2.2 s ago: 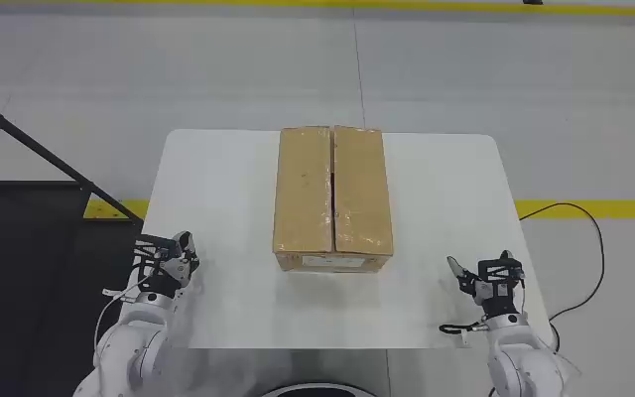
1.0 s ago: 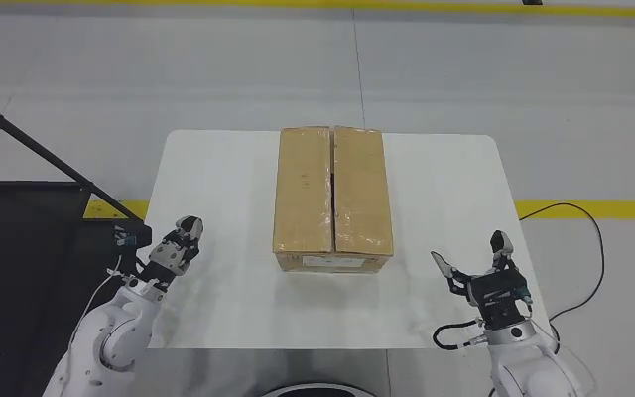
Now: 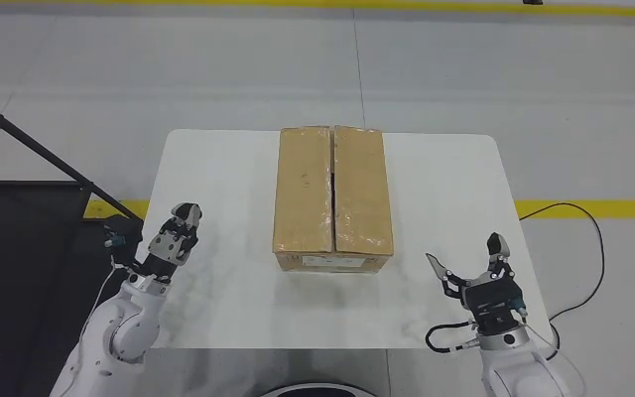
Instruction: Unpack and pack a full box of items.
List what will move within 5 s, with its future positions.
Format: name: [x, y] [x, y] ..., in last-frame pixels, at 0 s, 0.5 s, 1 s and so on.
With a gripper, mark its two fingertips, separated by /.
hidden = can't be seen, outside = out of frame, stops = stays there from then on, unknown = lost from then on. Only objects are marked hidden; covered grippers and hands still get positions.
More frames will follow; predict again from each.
brown cardboard box: [332, 200] [332, 200] [332, 200] [333, 200] [337, 201] [346, 203] [347, 203] [347, 203] [347, 203] [346, 206] [342, 214]
robot's left gripper: [189, 200]/[200, 204] [170, 203]/[216, 221] [193, 205]/[246, 228] [223, 208]/[275, 236] [248, 214]/[295, 248] [276, 223]/[320, 265] [253, 210]/[299, 245] [233, 205]/[279, 234] [230, 205]/[277, 233] [214, 201]/[262, 223] [187, 193]/[240, 214]
robot's right gripper: [422, 257]/[498, 233] [420, 257]/[496, 233] [416, 265]/[493, 234] [412, 271]/[489, 237] [412, 271]/[489, 237] [412, 271]/[489, 236] [392, 267]/[459, 232] [380, 254]/[439, 218] [382, 242]/[421, 218] [392, 224]/[398, 220] [379, 239]/[380, 239]

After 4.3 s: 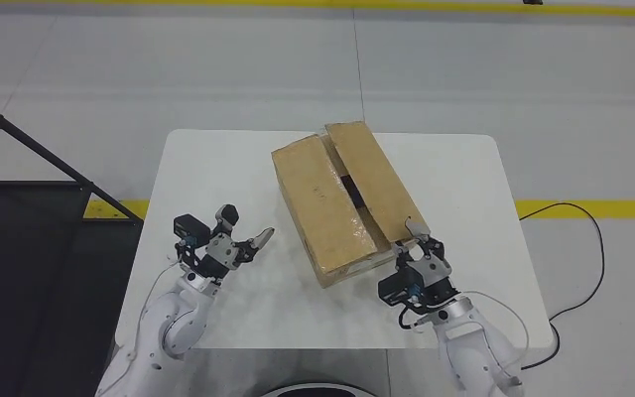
brown cardboard box: [347, 203] [343, 211] [339, 218] [340, 220] [343, 220] [345, 220] [345, 220] [337, 213] [331, 205] stops
robot's left gripper: [226, 205]/[273, 231] [191, 194]/[241, 212] [208, 208]/[255, 247] [244, 228]/[280, 279] [269, 237]/[302, 289] [287, 241]/[317, 297] [222, 206]/[265, 250] [195, 201]/[242, 234] [181, 199]/[233, 225] [188, 200]/[240, 225] [171, 190]/[232, 197]
robot's right gripper: [383, 234]/[411, 215] [387, 227]/[387, 227] [379, 254]/[379, 254] [363, 287]/[417, 249] [371, 289]/[438, 248] [416, 268]/[488, 238] [418, 265]/[482, 232] [406, 246]/[468, 212] [401, 220]/[462, 185] [403, 206]/[463, 171] [417, 214]/[483, 179]

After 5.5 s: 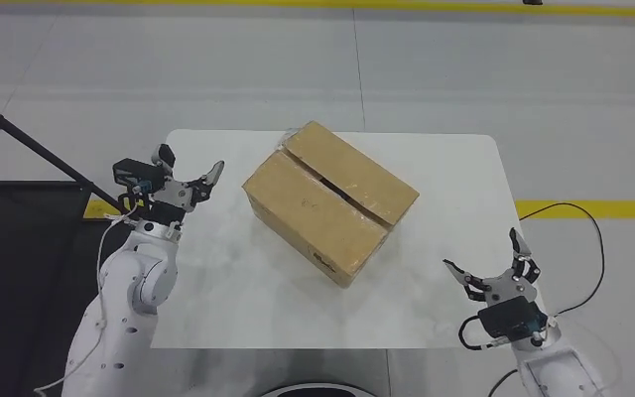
brown cardboard box: [329, 202] [329, 202] [329, 202] [337, 206] [345, 209] [352, 212] [354, 213] [354, 213] [350, 213] [340, 213] [338, 213]
robot's left gripper: [157, 146]/[224, 164] [164, 146]/[228, 163] [183, 134]/[238, 155] [214, 142]/[263, 169] [231, 161]/[275, 196] [246, 181]/[286, 223] [217, 169]/[266, 199] [183, 155]/[239, 162] [168, 159]/[224, 161] [160, 162]/[216, 162] [161, 176]/[222, 183]
robot's right gripper: [440, 263]/[518, 227] [440, 262]/[518, 227] [440, 262]/[518, 227] [440, 262]/[518, 227] [440, 262]/[518, 227] [441, 259]/[519, 224] [459, 233]/[538, 209] [445, 191]/[516, 182] [425, 179]/[487, 164] [398, 182]/[454, 157] [408, 175]/[470, 154]

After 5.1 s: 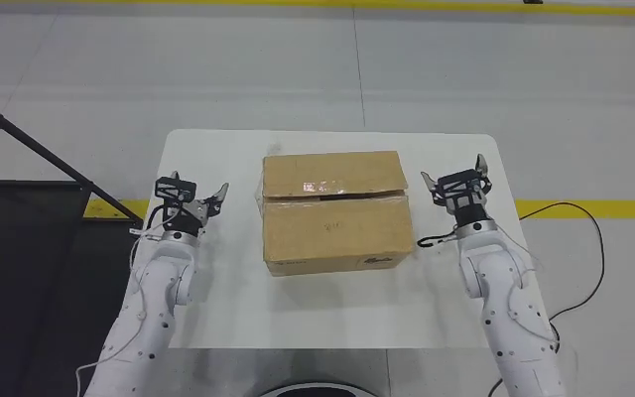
robot's left gripper: [168, 174]/[229, 185] [186, 170]/[244, 189] [205, 160]/[257, 184] [216, 151]/[266, 175] [188, 161]/[245, 176] [166, 188]/[224, 199] [143, 196]/[204, 205] [142, 199]/[200, 212] [125, 205]/[186, 218] [151, 203]/[204, 225] [163, 178]/[211, 202]
robot's right gripper: [418, 175]/[482, 156] [439, 180]/[510, 165] stops

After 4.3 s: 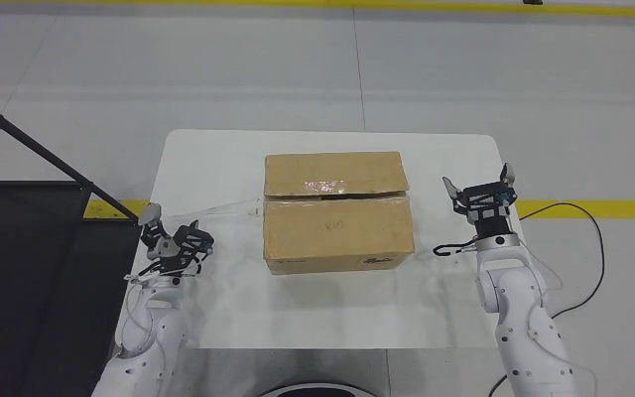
robot's left gripper: [141, 204]/[196, 221] [167, 188]/[214, 214] [139, 175]/[194, 195] [151, 179]/[202, 201] [161, 189]/[211, 214] [161, 206]/[222, 241] [159, 190]/[220, 219] [160, 184]/[217, 209] [179, 207]/[209, 252] [193, 211]/[216, 257] [198, 205]/[198, 235]
robot's right gripper: [439, 180]/[510, 165] [439, 180]/[510, 165] [439, 180]/[510, 165] [439, 180]/[510, 165] [439, 180]/[510, 165] [436, 181]/[504, 158] [443, 191]/[494, 162] [447, 190]/[497, 162] [460, 182]/[467, 170] [459, 187]/[453, 184] [440, 197]/[426, 198]

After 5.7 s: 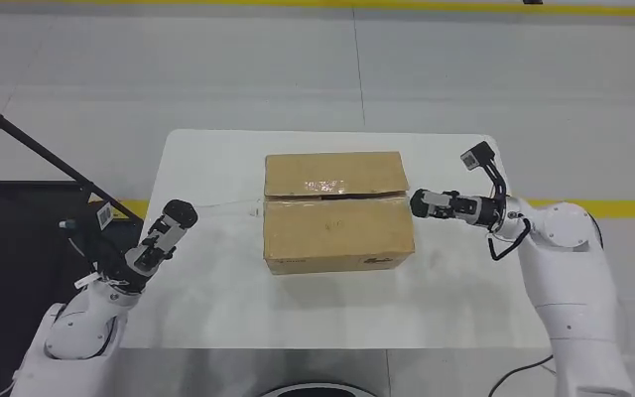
brown cardboard box: [338, 213] [338, 213] [337, 214] [338, 229] [338, 233] [338, 233] [339, 234] [341, 233] [341, 233] [341, 219] [340, 211]
robot's left gripper: [186, 204]/[179, 230] [188, 207]/[181, 237] [195, 207]/[188, 237] [236, 235]/[249, 279] [240, 240]/[262, 286] [242, 239]/[265, 284] [244, 240]/[267, 285] [244, 238]/[268, 283] [245, 238]/[268, 282] [246, 240]/[270, 284] [244, 246]/[269, 289]
robot's right gripper: [423, 196]/[411, 201] [426, 198]/[408, 203] [437, 233]/[396, 230] [407, 279]/[386, 265] [426, 253]/[390, 243] [446, 233]/[400, 232] [406, 180]/[383, 213] [401, 162]/[381, 201] [397, 158]/[380, 197] [415, 106]/[391, 140] [394, 92]/[390, 123]

